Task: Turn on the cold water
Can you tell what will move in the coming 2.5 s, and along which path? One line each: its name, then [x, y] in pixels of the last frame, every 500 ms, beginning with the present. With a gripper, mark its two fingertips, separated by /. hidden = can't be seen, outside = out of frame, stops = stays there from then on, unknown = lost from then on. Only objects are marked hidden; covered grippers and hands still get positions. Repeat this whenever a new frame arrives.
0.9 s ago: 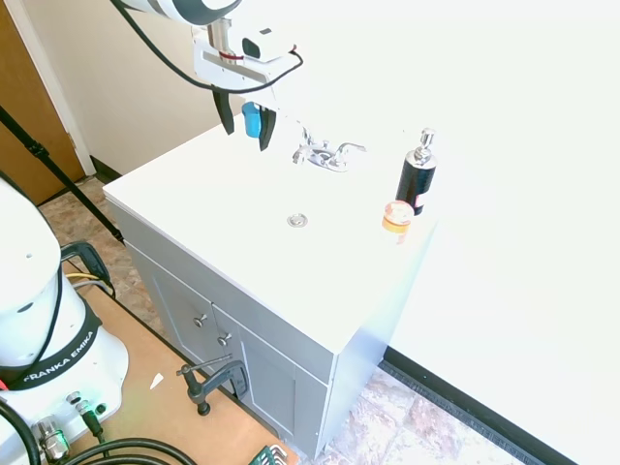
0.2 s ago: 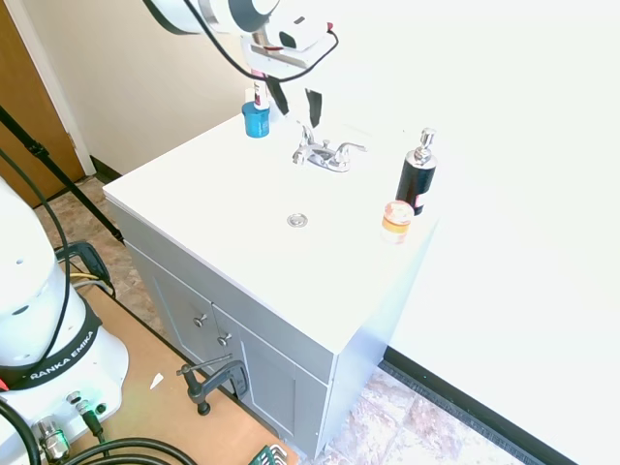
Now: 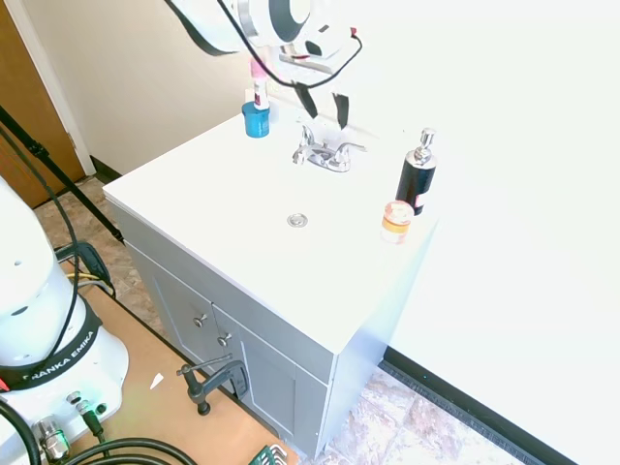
gripper: [342, 111]/[315, 102] [375, 120]/[348, 113] [388, 131]/[361, 125] [389, 139]/[362, 133] [369, 144]/[343, 136] [332, 121]/[305, 110]

